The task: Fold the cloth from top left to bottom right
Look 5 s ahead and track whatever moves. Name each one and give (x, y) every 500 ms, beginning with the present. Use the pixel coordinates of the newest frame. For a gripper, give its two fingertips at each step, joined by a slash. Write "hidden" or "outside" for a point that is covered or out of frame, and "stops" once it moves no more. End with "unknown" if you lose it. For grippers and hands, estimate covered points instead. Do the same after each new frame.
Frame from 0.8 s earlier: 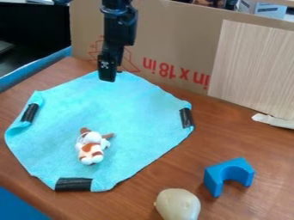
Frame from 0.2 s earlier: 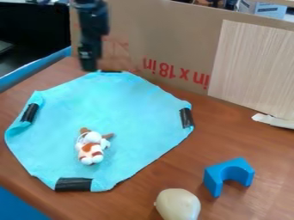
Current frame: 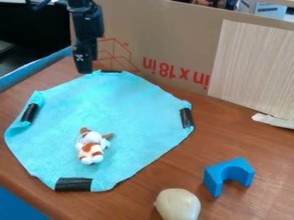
turquoise cloth with black taped corners: (97, 130) (97, 130) (97, 130) (97, 130) (97, 130) (97, 128) (98, 126) (99, 123) (99, 124) (97, 126) (95, 128)
white and brown plush toy: (92, 147) (92, 147) (92, 147) (92, 147) (92, 147) (92, 145) (93, 143) (95, 140) stops
black robot gripper: (84, 73)/(91, 60) (90, 83)/(96, 68) (94, 71)/(98, 59) (102, 72)/(106, 60) (109, 77)/(112, 65) (113, 78)/(116, 67) (114, 75)/(116, 68) (114, 73)/(115, 69) (109, 78)/(110, 75) (99, 92)/(101, 88) (89, 105)/(91, 101)

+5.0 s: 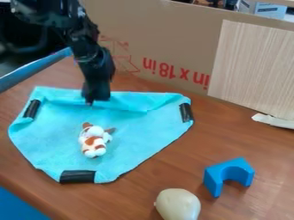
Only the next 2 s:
turquoise cloth with black taped corners: (95, 128) (94, 130) (92, 131) (90, 135) (89, 136)
black robot gripper: (89, 105)/(91, 101) (79, 108)/(83, 104) (68, 111)/(74, 106) (60, 128)/(66, 122) (56, 138)/(62, 132)

